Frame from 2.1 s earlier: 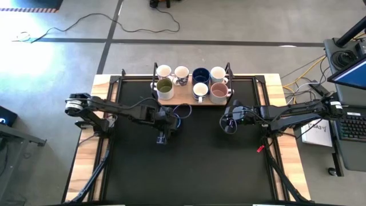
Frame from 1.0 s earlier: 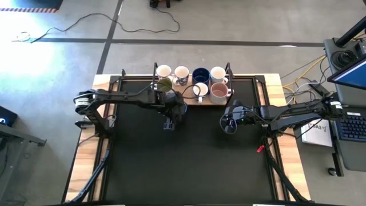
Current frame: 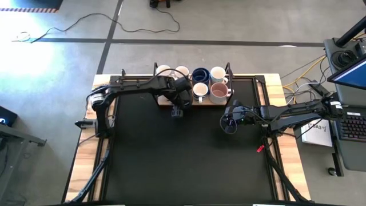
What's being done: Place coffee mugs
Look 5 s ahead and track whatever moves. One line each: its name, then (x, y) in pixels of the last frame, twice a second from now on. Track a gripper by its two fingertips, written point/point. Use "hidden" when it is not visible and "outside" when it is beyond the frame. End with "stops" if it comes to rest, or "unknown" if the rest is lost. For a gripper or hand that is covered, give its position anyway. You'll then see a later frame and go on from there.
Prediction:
left gripper: (180, 103)/(181, 99) (180, 100)/(181, 96) (180, 99)/(181, 95) (180, 98)/(181, 94) (180, 98)/(182, 93) (180, 99)/(182, 93) (180, 99)/(182, 93) (180, 99)/(182, 93) (180, 98)/(182, 92) (173, 101)/(174, 96) (160, 108)/(160, 103)

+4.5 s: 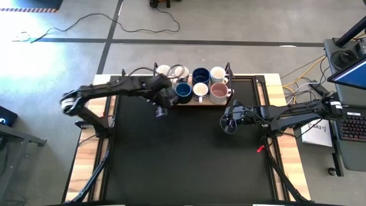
left gripper: (173, 101)/(174, 96) (160, 108)/(160, 103) (151, 111)/(151, 108) (150, 110)/(150, 107) (149, 109)/(149, 106) (147, 108)/(146, 105) (145, 107)/(144, 104) stops
right gripper: (225, 124)/(226, 120) (225, 124)/(226, 120) (225, 124)/(226, 120) (225, 124)/(226, 120) (225, 124)/(226, 120) (225, 124)/(226, 120) (225, 124)/(226, 120) (225, 124)/(226, 120) (222, 119)/(223, 115) (223, 112)/(224, 108) (234, 112)/(234, 108)

